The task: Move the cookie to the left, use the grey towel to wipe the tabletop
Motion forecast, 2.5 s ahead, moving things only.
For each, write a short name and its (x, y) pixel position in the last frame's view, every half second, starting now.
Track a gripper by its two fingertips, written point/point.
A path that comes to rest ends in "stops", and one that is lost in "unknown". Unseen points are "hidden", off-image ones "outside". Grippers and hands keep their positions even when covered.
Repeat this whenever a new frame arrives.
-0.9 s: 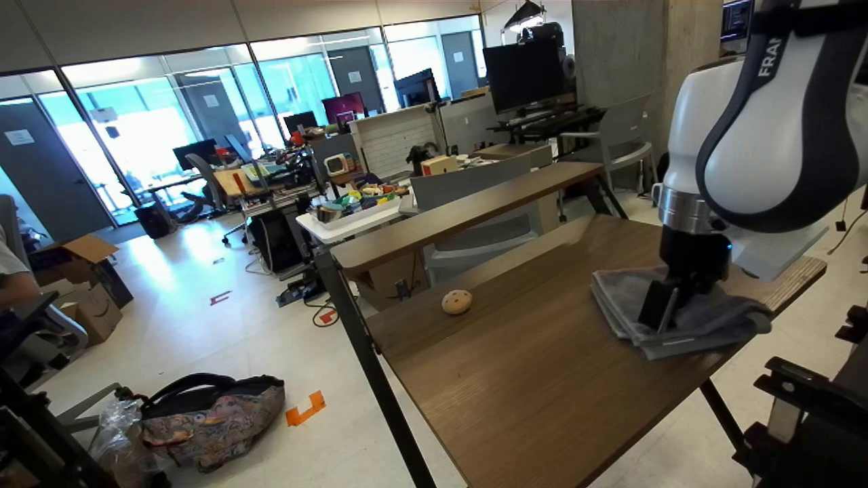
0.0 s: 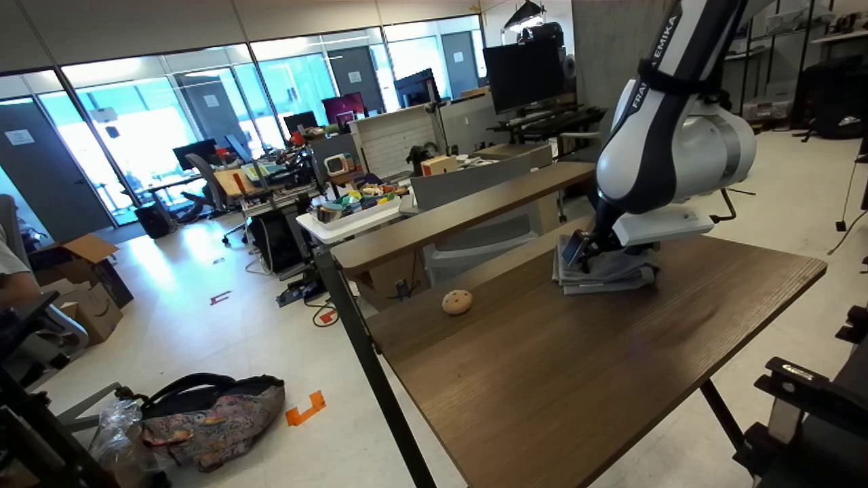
grey folded towel: (605, 266) (616, 312) (615, 357) (560, 368) (576, 317) (613, 266)
gripper: (626, 271)/(583, 279) (657, 292)/(623, 313) (626, 352)/(599, 385) (569, 351)/(530, 379) (587, 308)/(546, 321) (653, 259)/(609, 260)

